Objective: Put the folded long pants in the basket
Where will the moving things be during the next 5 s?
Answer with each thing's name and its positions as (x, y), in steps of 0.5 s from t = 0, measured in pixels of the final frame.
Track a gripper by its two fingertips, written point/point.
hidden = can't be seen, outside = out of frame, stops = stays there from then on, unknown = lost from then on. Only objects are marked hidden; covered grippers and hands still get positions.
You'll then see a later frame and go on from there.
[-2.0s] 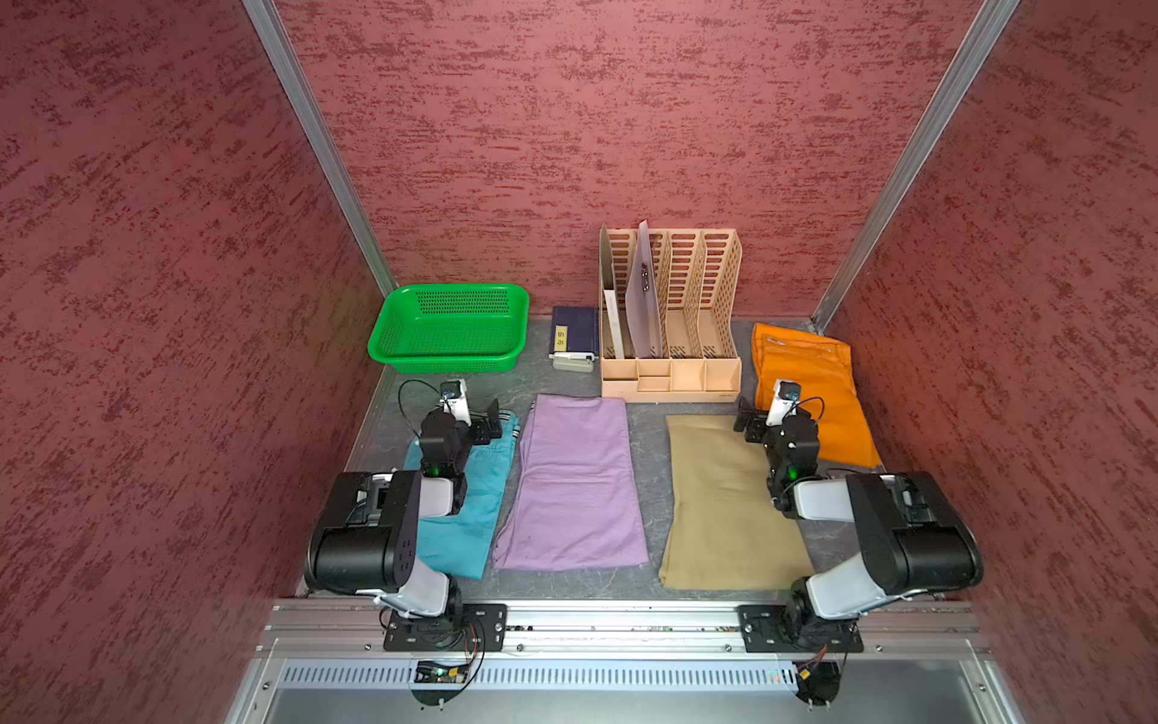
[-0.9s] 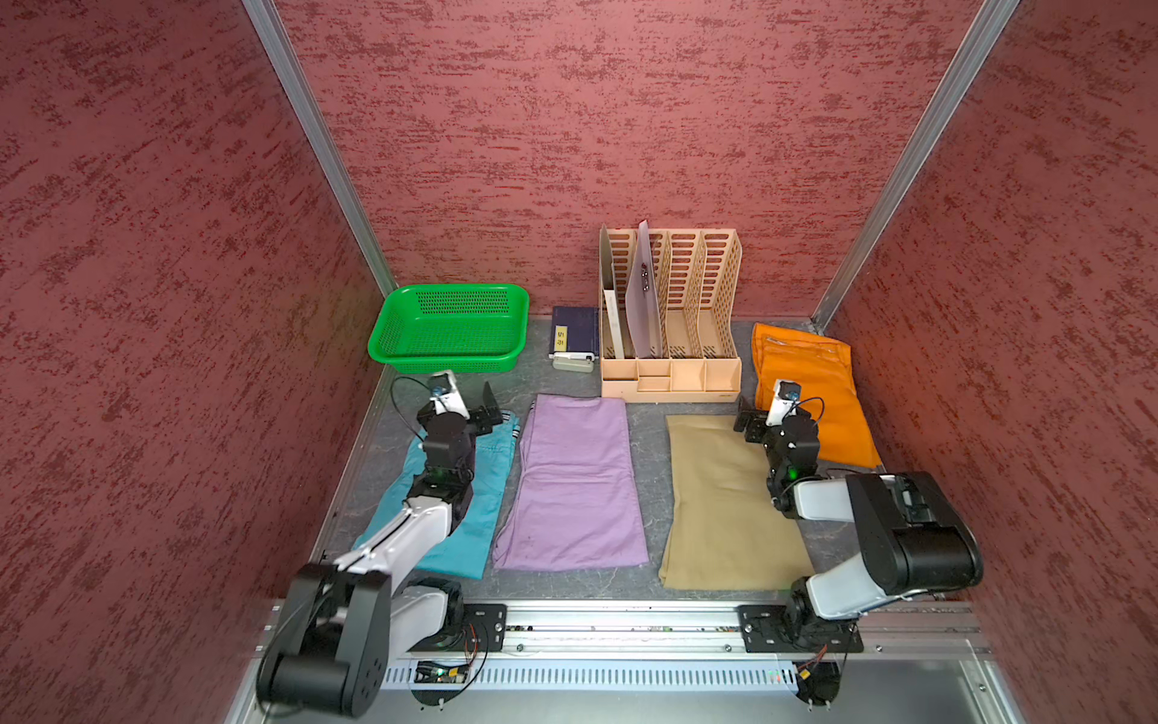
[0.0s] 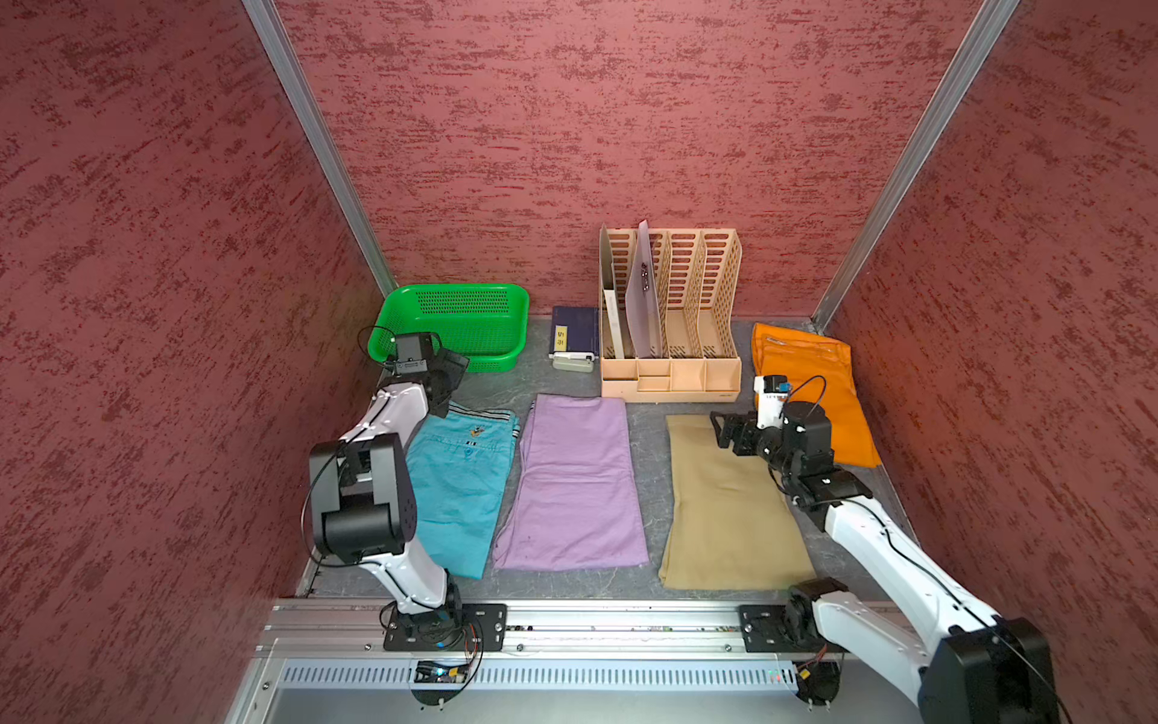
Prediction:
green plastic basket: (452, 328) (452, 328) (458, 359) (464, 390) (481, 408) (507, 433) (513, 444) stops
robot's left gripper: (447, 398)/(462, 362) (458, 377)/(464, 355) (459, 359)/(460, 356) (468, 403)/(469, 399) (488, 430)/(488, 425) (502, 462)/(504, 457) (529, 521)/(561, 480) (570, 470)/(610, 461) (654, 465)/(690, 466) (649, 455)/(684, 453) (657, 430)/(693, 432)
robot's right gripper: (711, 415)/(746, 415) (706, 434)/(740, 433) (705, 437)/(738, 437) (702, 436)/(736, 437) (702, 435)/(736, 436) (702, 435)/(736, 436) (701, 439)/(735, 443) (710, 436)/(745, 447) (704, 452)/(733, 465) (699, 439)/(721, 450) (698, 426)/(726, 436)

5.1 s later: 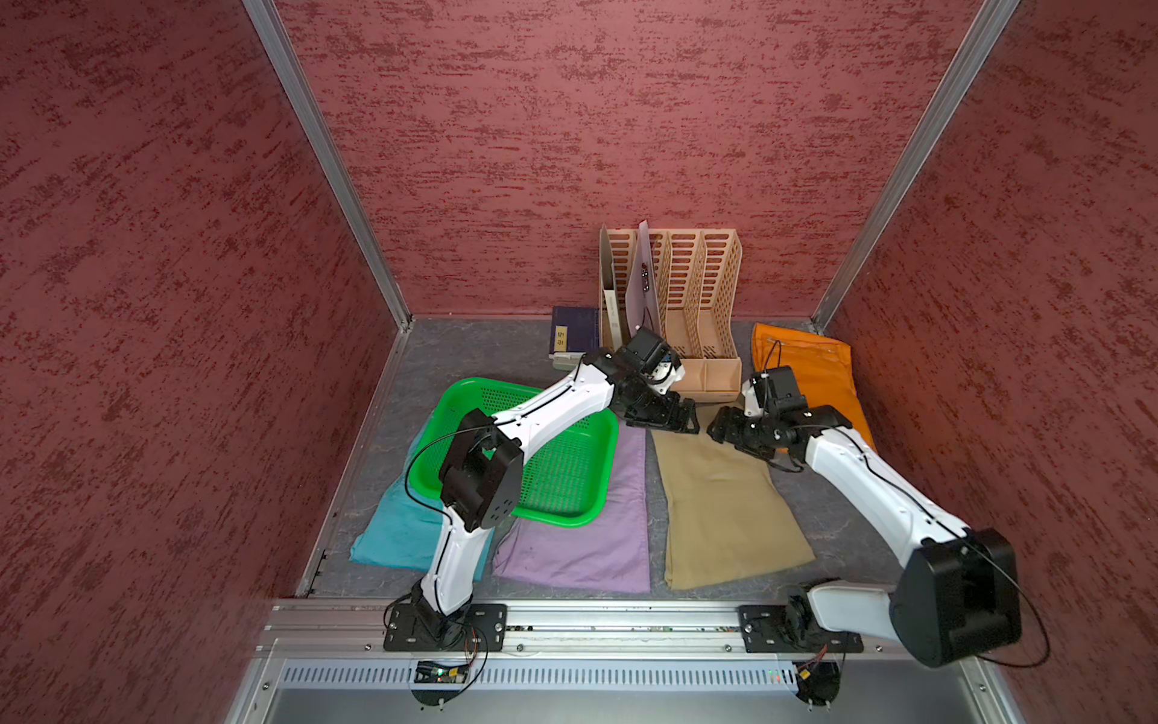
folded khaki pants: (724, 500) (722, 500) (722, 500) (724, 500) (726, 500) (725, 494) (711, 470) (698, 462) (695, 462) (697, 462) (702, 440)
robot's left gripper: (662, 427)/(698, 432) (673, 412)/(706, 432) (665, 414)/(695, 437) (671, 421)/(696, 442) (687, 438)/(691, 441) (683, 430)/(688, 434) (664, 400)/(671, 403) (646, 406)/(653, 408) (646, 407)/(653, 409) (654, 408)/(661, 410) (650, 383)/(658, 385)
robot's right gripper: (709, 431)/(738, 442) (734, 466)/(764, 483) (739, 468)/(770, 486) (739, 475)/(770, 493) (739, 471)/(770, 489) (739, 471)/(770, 489) (743, 467)/(774, 486) (737, 504)/(762, 525) (732, 504)/(739, 510) (744, 481)/(746, 483) (753, 445)/(756, 447)

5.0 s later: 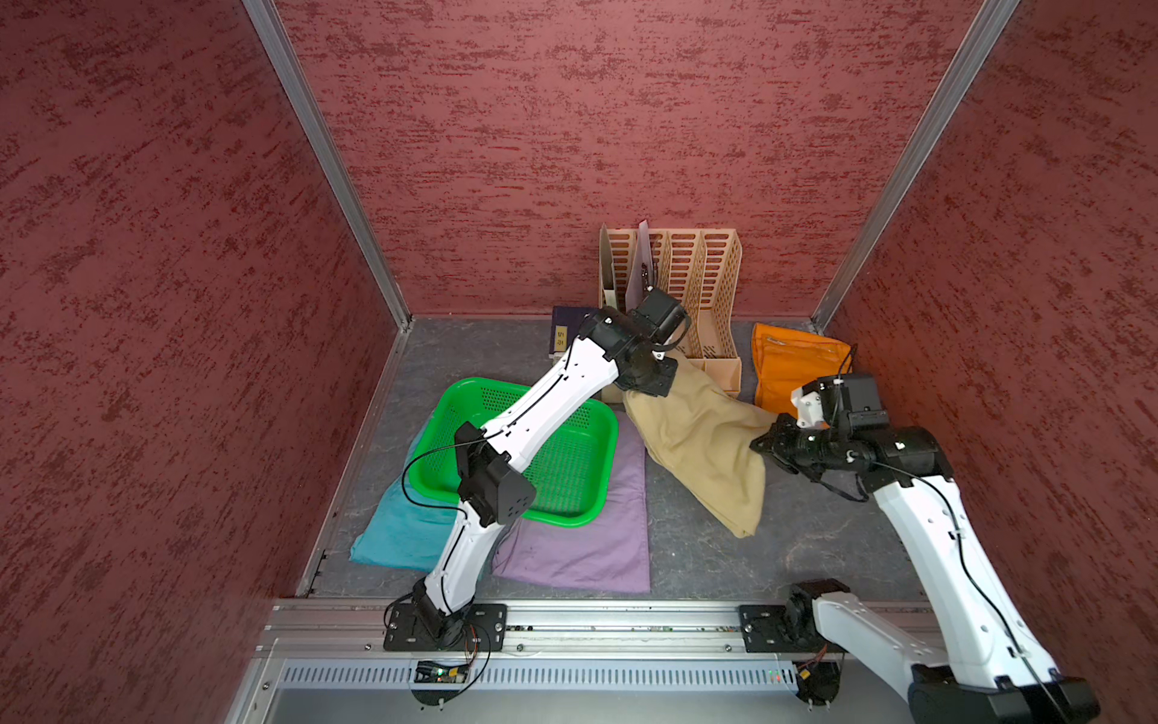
green plastic basket: (514, 451) (514, 451) (514, 451) (514, 450) (515, 450) (515, 449) (516, 449) (515, 450) (517, 454) (539, 451) (539, 451)
folded khaki pants: (702, 440) (603, 414) (554, 444) (523, 461) (520, 460) (516, 459) (515, 458) (517, 459) (520, 461) (539, 458) (539, 458)
robot's left gripper: (650, 383)/(658, 385) (527, 377)/(535, 378) (460, 430)/(468, 429) (459, 442)/(467, 441) (459, 430)/(467, 429) (449, 441)/(468, 438) (437, 410)/(471, 403) (468, 421)/(499, 414) (475, 423)/(505, 416) (497, 429)/(524, 423) (537, 437)/(562, 434)
robot's right gripper: (753, 445)/(756, 447) (666, 417)/(668, 419) (588, 437)/(591, 437) (587, 441)/(589, 441) (583, 442)/(586, 442) (586, 454)/(589, 454) (578, 439)/(601, 438) (600, 453)/(618, 452) (602, 441)/(610, 441) (625, 439)/(648, 441) (683, 398)/(708, 403)

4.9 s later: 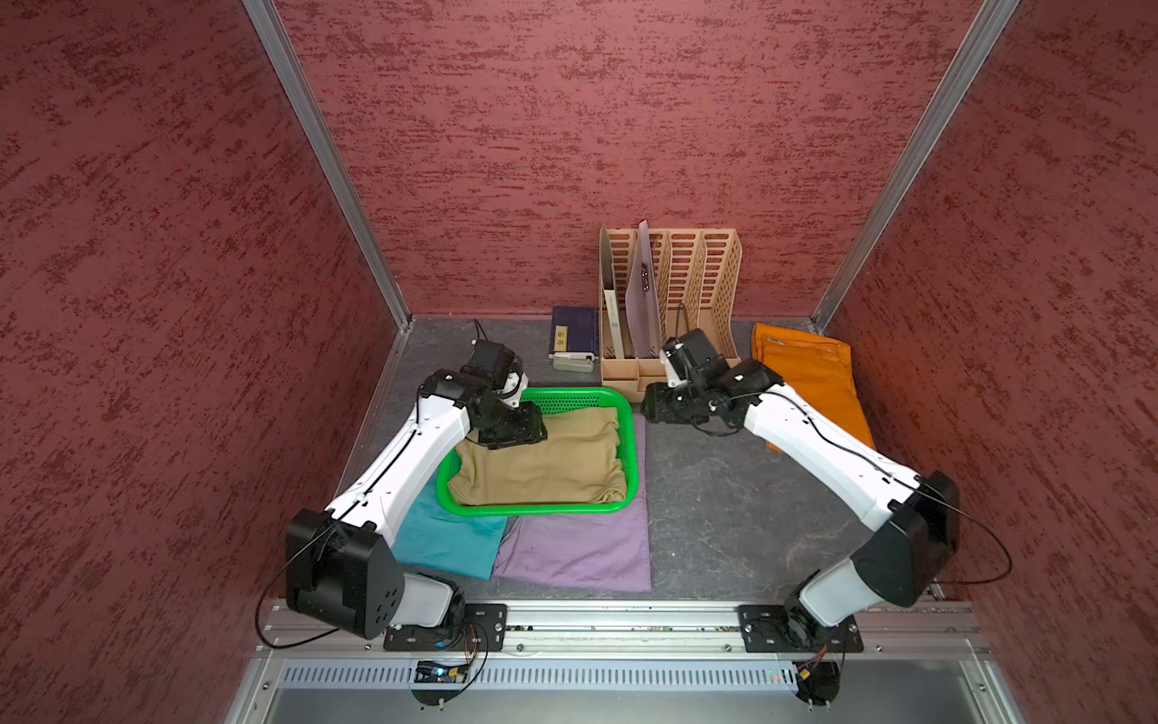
folded orange pants: (811, 393) (811, 393) (809, 393) (798, 440) (795, 446) (802, 459) (812, 473) (821, 488) (819, 499) (802, 503) (780, 500)
robot's left gripper: (522, 441)/(547, 437) (570, 432)/(594, 431) (571, 430)/(596, 430) (575, 431)/(599, 431) (577, 433)/(601, 433) (575, 433)/(599, 433) (576, 439)/(600, 440) (579, 440)/(603, 440) (588, 447)/(614, 448) (607, 445)/(635, 447) (664, 441)/(698, 446)
robot's right gripper: (647, 407)/(672, 409) (765, 398)/(785, 412) (761, 401)/(784, 417) (736, 459)/(762, 476) (734, 425)/(756, 438) (751, 467)/(781, 482) (780, 419)/(801, 435) (772, 446)/(784, 453) (762, 460)/(782, 469) (733, 457)/(744, 461) (743, 432)/(769, 444)

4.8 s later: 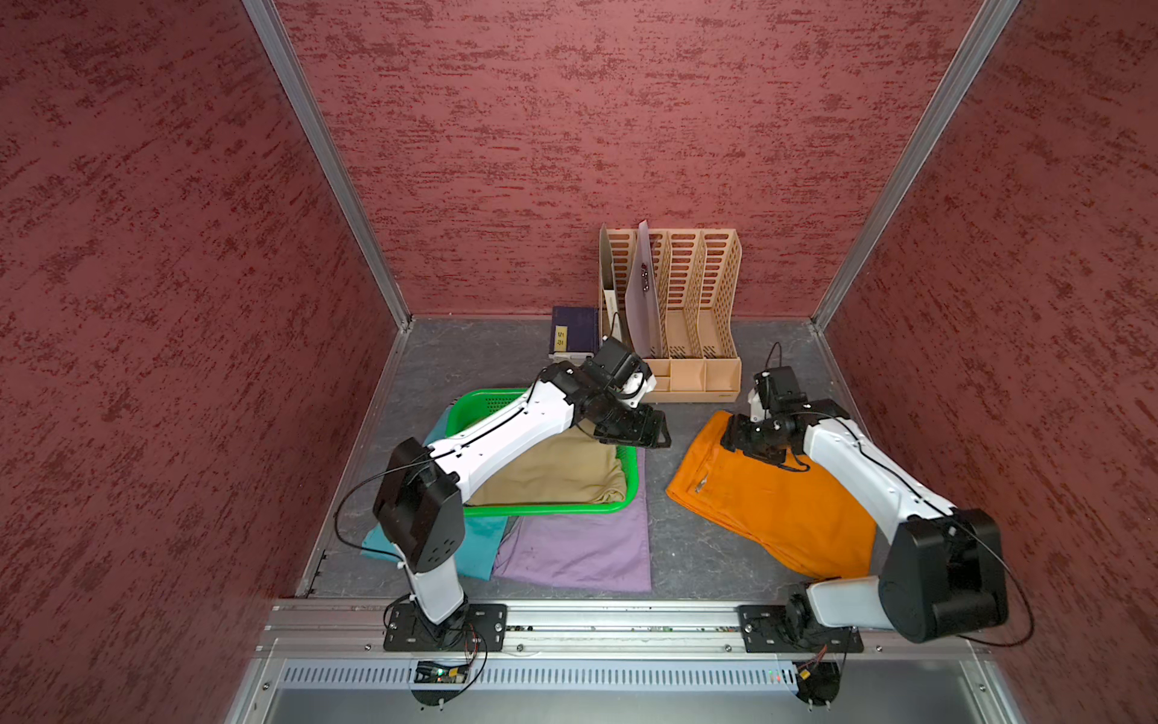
folded orange pants: (780, 500) (780, 500) (780, 500) (781, 500) (785, 501) (783, 501) (778, 500) (775, 500) (770, 498) (750, 480) (735, 468)
robot's left gripper: (638, 442)/(670, 445) (693, 444)/(729, 457) (680, 450)/(712, 461) (695, 462)/(714, 467) (705, 470)/(707, 470) (686, 470)/(700, 471) (693, 469)/(713, 469) (698, 471)/(711, 471) (704, 473)/(708, 473) (676, 450)/(680, 451) (672, 434)/(676, 435)
robot's right gripper: (724, 442)/(751, 451) (757, 434)/(784, 451) (756, 442)/(782, 460) (755, 442)/(780, 460) (754, 443)/(780, 461) (749, 466)/(757, 472) (736, 471)/(740, 473) (736, 470)/(739, 473) (732, 466)/(740, 473) (766, 441)/(795, 462) (810, 466)/(839, 496)

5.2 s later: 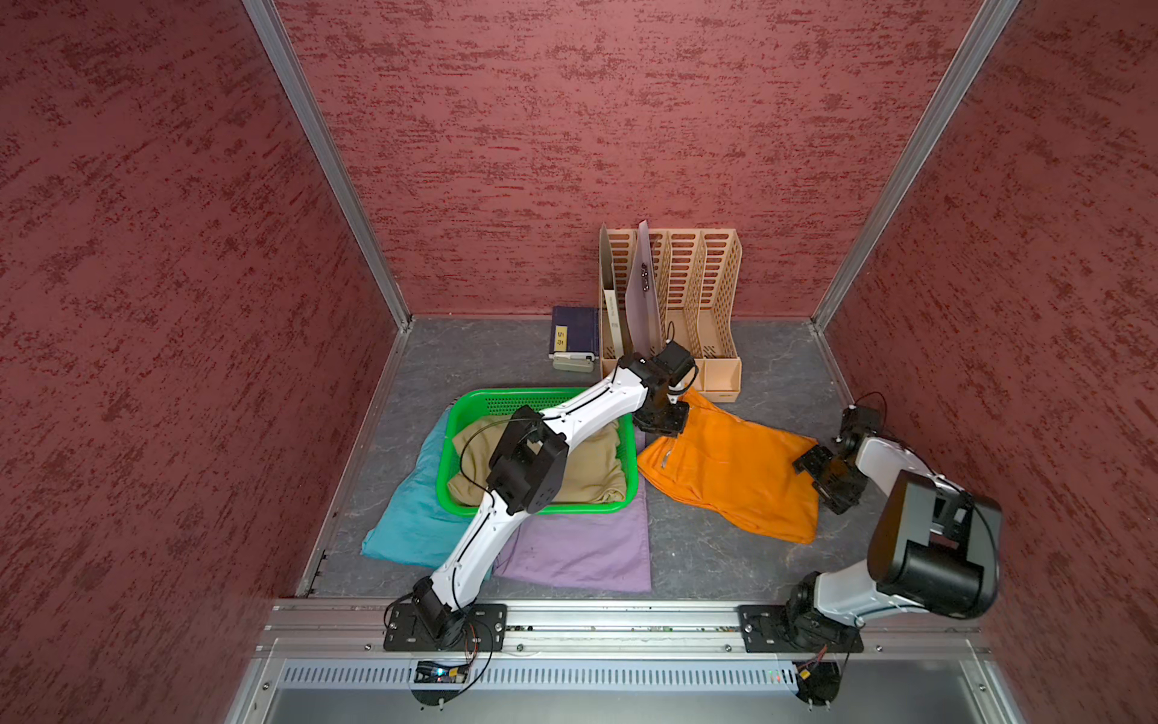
folded orange pants: (733, 467) (729, 463) (747, 467) (684, 409) (552, 429) (538, 450) stops
robot's left gripper: (670, 433)/(675, 434) (671, 431)/(676, 432) (694, 430)/(699, 431) (608, 385)/(614, 385) (478, 421)/(483, 419) (462, 442)/(468, 440) (466, 452)/(472, 450) (462, 456)/(476, 452) (479, 411)/(514, 405) (586, 480)/(615, 492) (603, 482)/(627, 496)
robot's right gripper: (798, 473)/(825, 502) (796, 474)/(798, 475) (815, 461)/(818, 465) (764, 405)/(768, 408) (637, 405)/(641, 407) (611, 423)/(615, 424) (614, 436)/(618, 437) (613, 442)/(617, 443) (600, 423)/(623, 425) (607, 400)/(629, 404) (611, 399)/(624, 401)

